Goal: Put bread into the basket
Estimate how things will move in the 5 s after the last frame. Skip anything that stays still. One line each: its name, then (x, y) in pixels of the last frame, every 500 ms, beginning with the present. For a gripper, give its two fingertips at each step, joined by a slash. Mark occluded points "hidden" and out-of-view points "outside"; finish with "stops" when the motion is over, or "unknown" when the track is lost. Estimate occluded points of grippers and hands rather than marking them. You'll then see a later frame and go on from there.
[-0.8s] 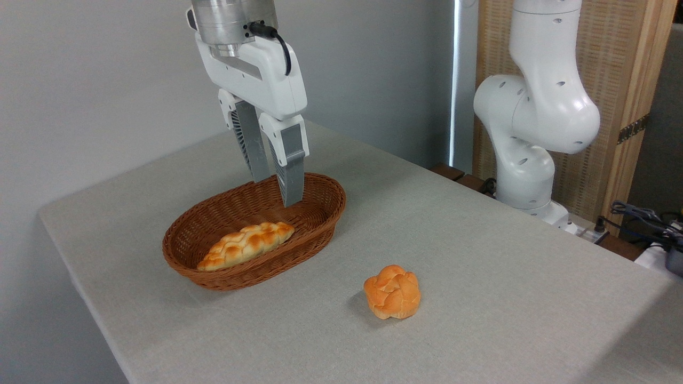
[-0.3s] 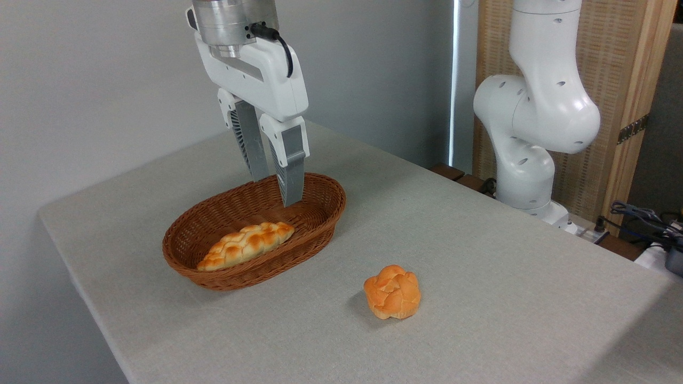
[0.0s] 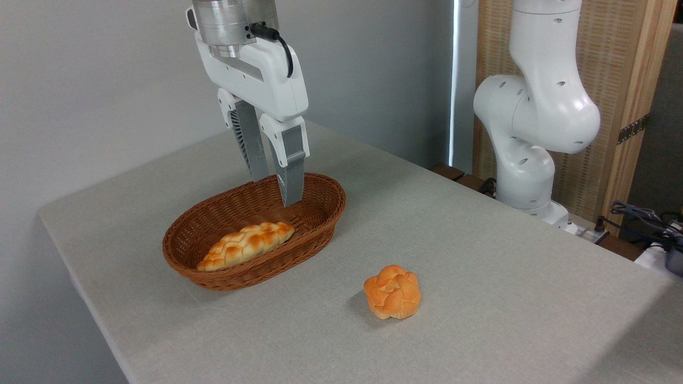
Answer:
round knotted bread roll: (392, 292) (392, 292) (392, 292) (392, 292) (392, 292) (392, 292) (392, 292) (392, 293) (383, 284) (341, 240) (300, 196)
gripper: (260, 180)/(291, 205) (281, 191)/(314, 216) (336, 223)/(376, 254) (361, 257)/(402, 289) (374, 269)/(413, 300) (377, 275)/(414, 305) (376, 278)/(413, 309) (379, 281)/(409, 305) (375, 275)/(396, 290) (336, 230)/(352, 244) (296, 186)/(309, 197)

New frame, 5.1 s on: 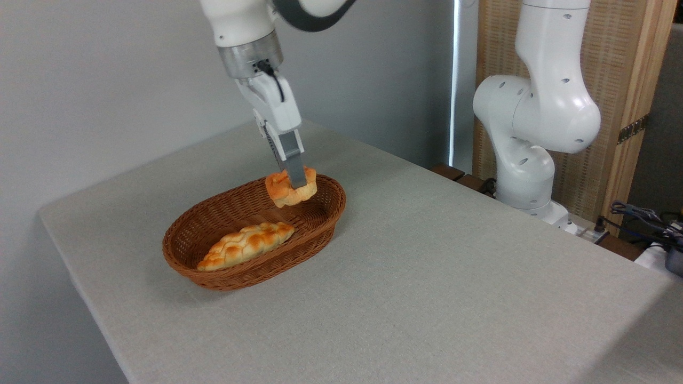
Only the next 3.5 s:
round knotted bread roll: (291, 187) (292, 201) (296, 207) (298, 214) stops
gripper: (288, 177)/(300, 188) (293, 194)/(300, 203) (293, 194)/(301, 205) (284, 188)/(297, 206) (255, 178)/(277, 197) (235, 175)/(271, 198) (241, 177)/(278, 199) (246, 178)/(285, 201)

